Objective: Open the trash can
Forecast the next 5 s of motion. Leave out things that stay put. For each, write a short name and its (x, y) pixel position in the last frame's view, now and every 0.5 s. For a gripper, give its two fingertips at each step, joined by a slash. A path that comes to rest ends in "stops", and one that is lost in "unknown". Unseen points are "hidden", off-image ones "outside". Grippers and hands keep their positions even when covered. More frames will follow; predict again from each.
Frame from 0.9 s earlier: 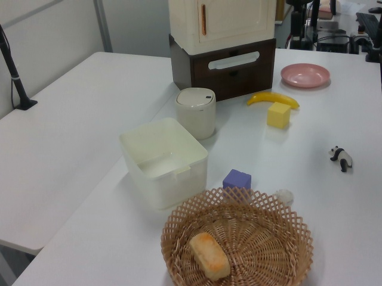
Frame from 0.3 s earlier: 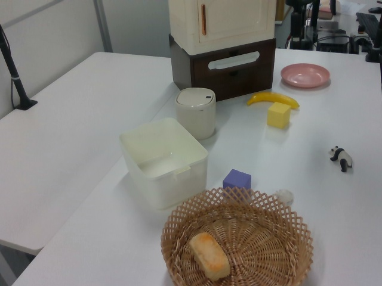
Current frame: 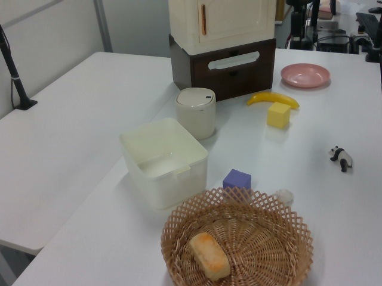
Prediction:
black robot gripper: (295, 48)/(295, 45) (296, 47)/(295, 44) (296, 46)/(296, 43) (297, 46)/(296, 43) (296, 46)/(295, 43) (293, 52)/(292, 49) (293, 55)/(292, 52) (261, 62)/(260, 59) (220, 69)/(219, 67) (203, 91)/(201, 89) (201, 96)/(199, 94)

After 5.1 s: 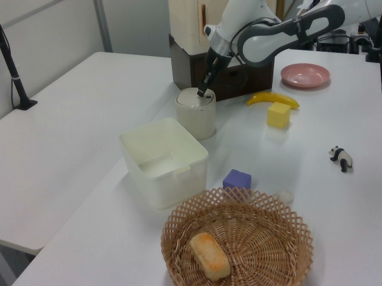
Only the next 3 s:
cream trash can lid: (195, 97) (195, 98) (191, 94) (182, 83) stops
black robot gripper: (201, 96)/(199, 94) (201, 97)/(199, 95) (206, 89)/(204, 86) (231, 62)/(230, 60) (276, 51)/(275, 48) (284, 53)/(284, 50) (287, 51)/(286, 48)

